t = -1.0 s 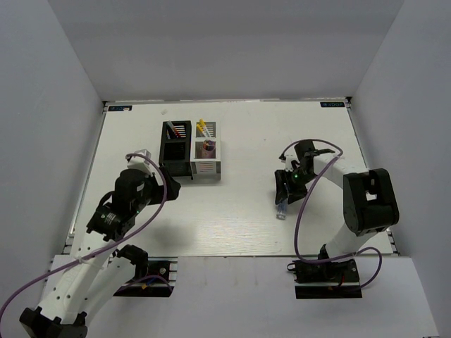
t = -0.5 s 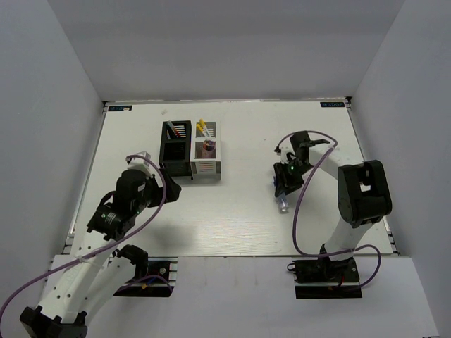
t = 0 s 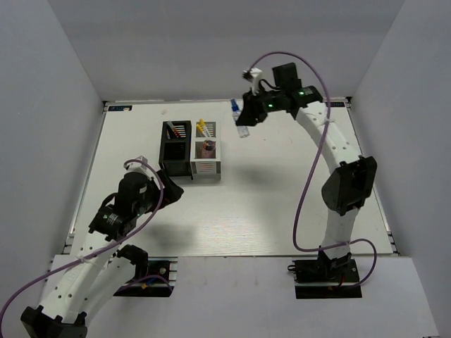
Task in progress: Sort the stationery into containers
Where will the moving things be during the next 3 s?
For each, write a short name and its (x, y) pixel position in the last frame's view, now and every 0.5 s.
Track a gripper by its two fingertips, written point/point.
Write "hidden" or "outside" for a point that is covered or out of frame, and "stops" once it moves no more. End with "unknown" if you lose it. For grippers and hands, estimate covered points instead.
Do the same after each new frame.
clear bottle with blue cap: (240, 119) (178, 127) (167, 138) (170, 152) (172, 151) (172, 151) hidden
robot's left gripper: (162, 198)/(182, 190) (163, 206)/(182, 195) (160, 211)/(179, 199) (160, 211)/(179, 199) (168, 200)/(187, 191) (180, 184)/(199, 182) (188, 177)/(206, 177)
robot's right gripper: (235, 124)/(239, 120) (175, 131)/(177, 126) (165, 141)/(167, 135) (169, 150)/(173, 139) (178, 135)/(187, 116) (239, 159)/(255, 144) (270, 163)/(288, 149)

